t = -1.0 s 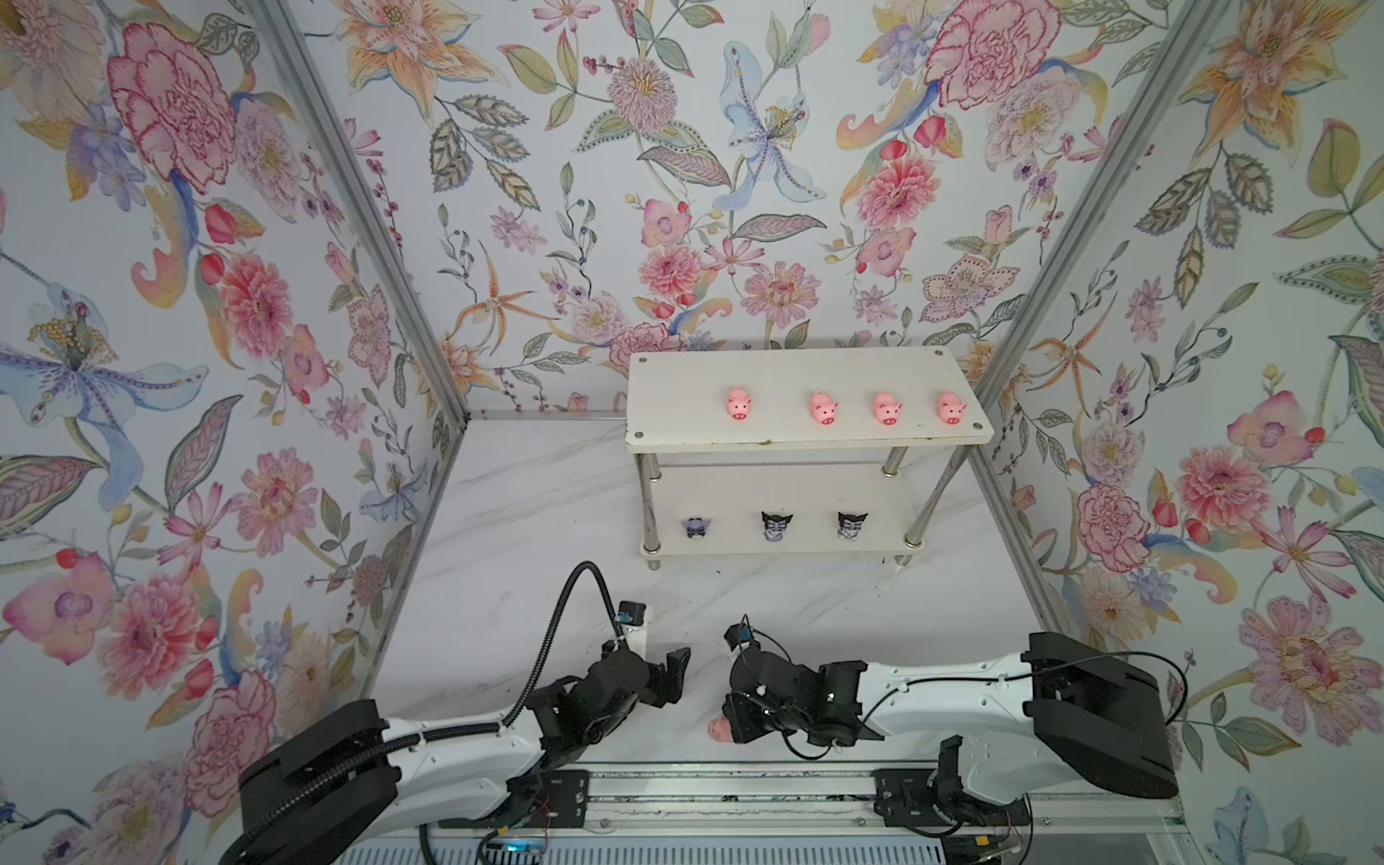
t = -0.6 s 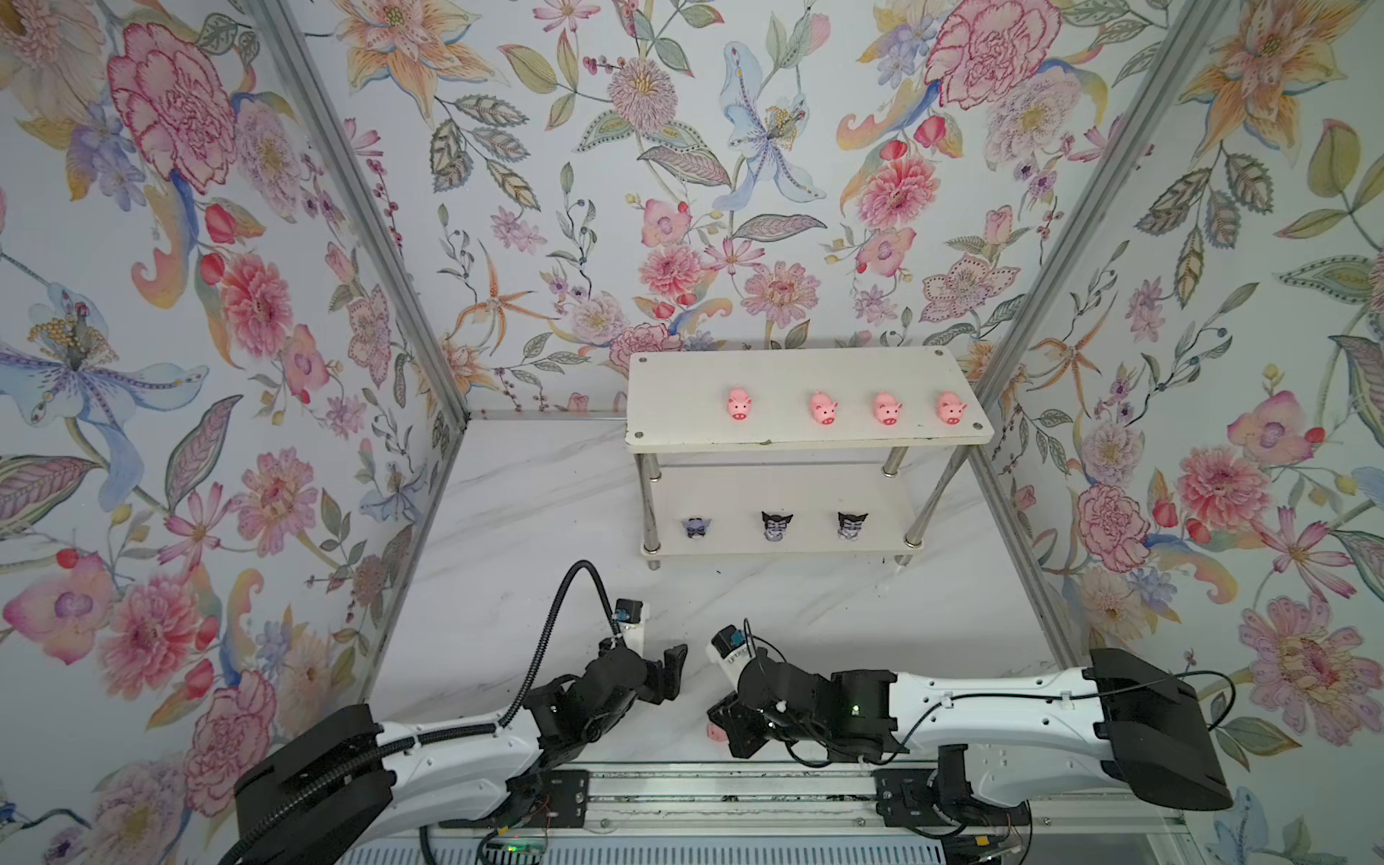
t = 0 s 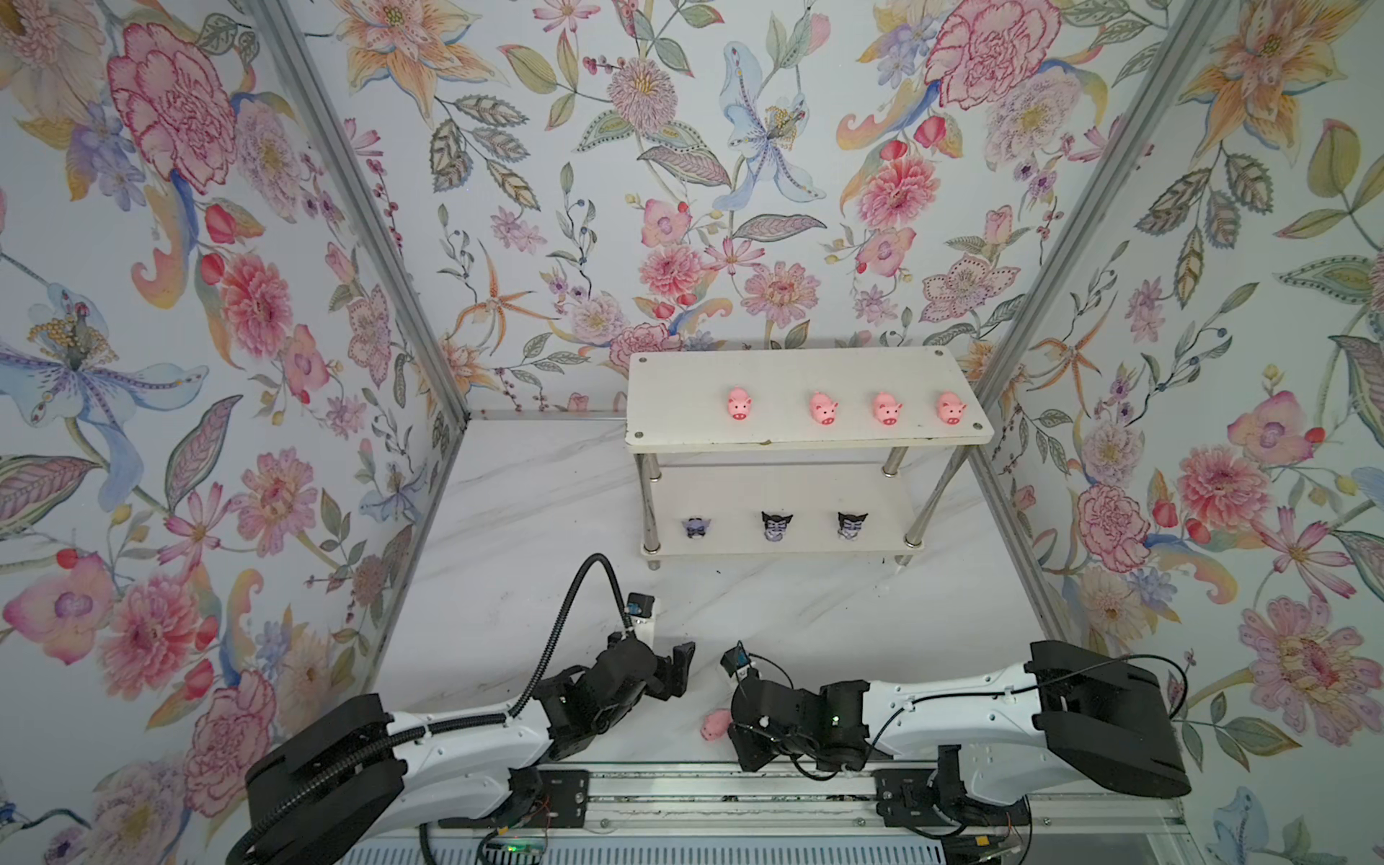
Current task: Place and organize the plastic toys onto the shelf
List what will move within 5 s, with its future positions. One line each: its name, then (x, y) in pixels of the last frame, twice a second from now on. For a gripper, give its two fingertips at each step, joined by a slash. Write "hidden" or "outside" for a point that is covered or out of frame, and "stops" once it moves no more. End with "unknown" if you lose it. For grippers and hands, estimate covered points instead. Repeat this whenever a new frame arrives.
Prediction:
pink pig toy: (716, 724) (709, 717) (707, 714) (707, 714) (681, 637) hidden hidden hidden hidden hidden hidden
left gripper: (694, 642)/(660, 638) (710, 686)/(681, 673) (719, 720)/(696, 705) (716, 719)/(699, 707) (690, 639)/(670, 634) (678, 535)/(658, 531) (682, 449)/(661, 445) (692, 403)/(670, 398) stops
right gripper: (733, 742)/(731, 720) (745, 715)/(744, 697) (790, 697)/(793, 683) (798, 696)/(802, 683) (790, 691)/(795, 678) (746, 676)/(750, 664) (749, 673)/(755, 662) (781, 667)/(788, 656) (799, 657)/(808, 647) stops

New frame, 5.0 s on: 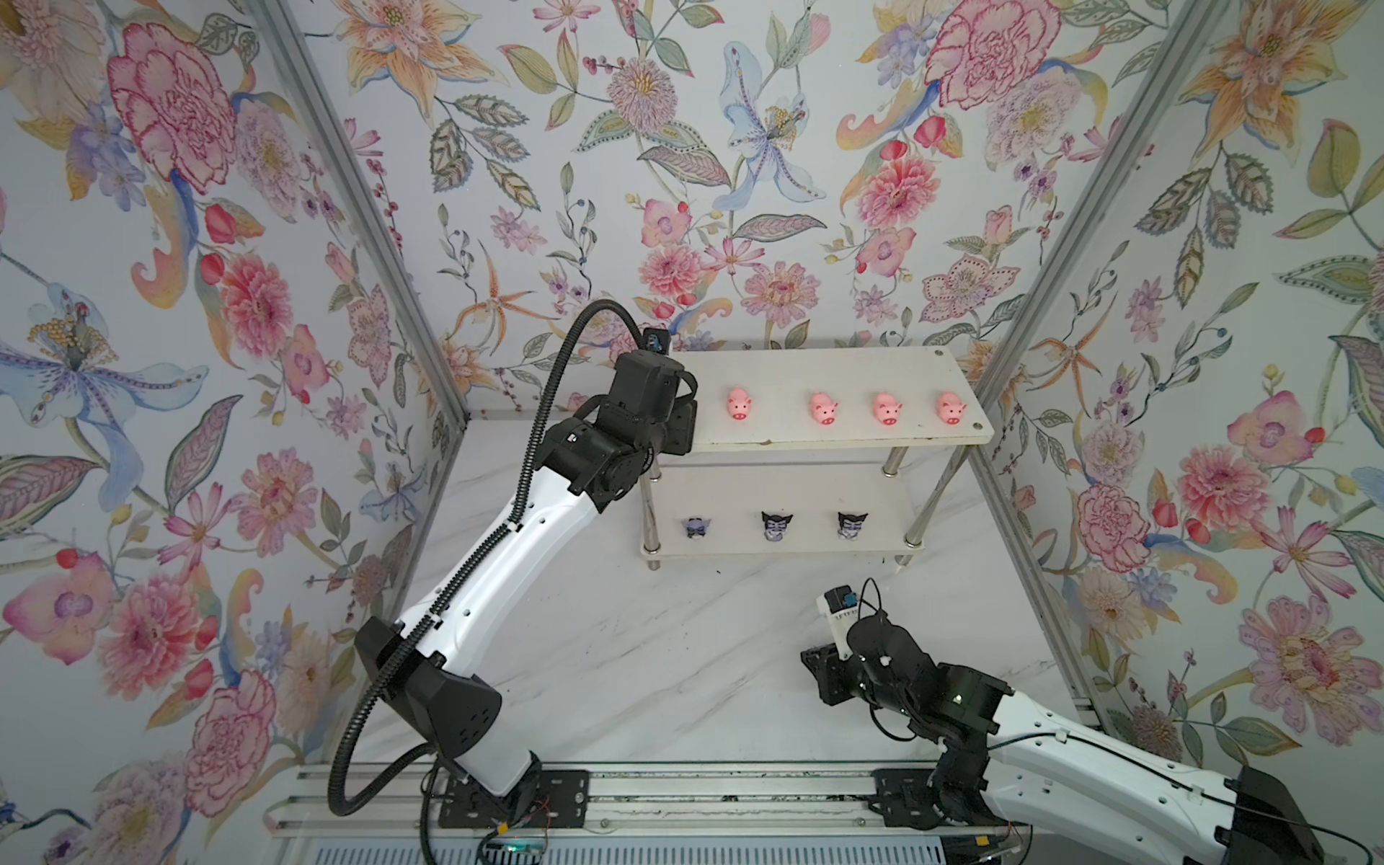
left gripper: (692, 398)/(666, 394) (667, 389)/(634, 385) (663, 408)/(629, 402) (667, 416)/(633, 410) (666, 417)/(631, 411) (662, 435)/(627, 428) (627, 507)/(588, 504) (621, 544)/(578, 543) (569, 544)/(510, 548) (554, 515)/(493, 519) (547, 528)/(487, 532)
right gripper: (802, 660)/(811, 649) (802, 661)/(811, 651) (801, 662)/(809, 651) (800, 662)/(809, 651) (798, 660)/(807, 649) (802, 662)/(811, 651) (815, 633)/(840, 624) (871, 587)/(906, 586) (893, 560)/(928, 558) (902, 543)/(932, 541) (900, 530)/(930, 532)

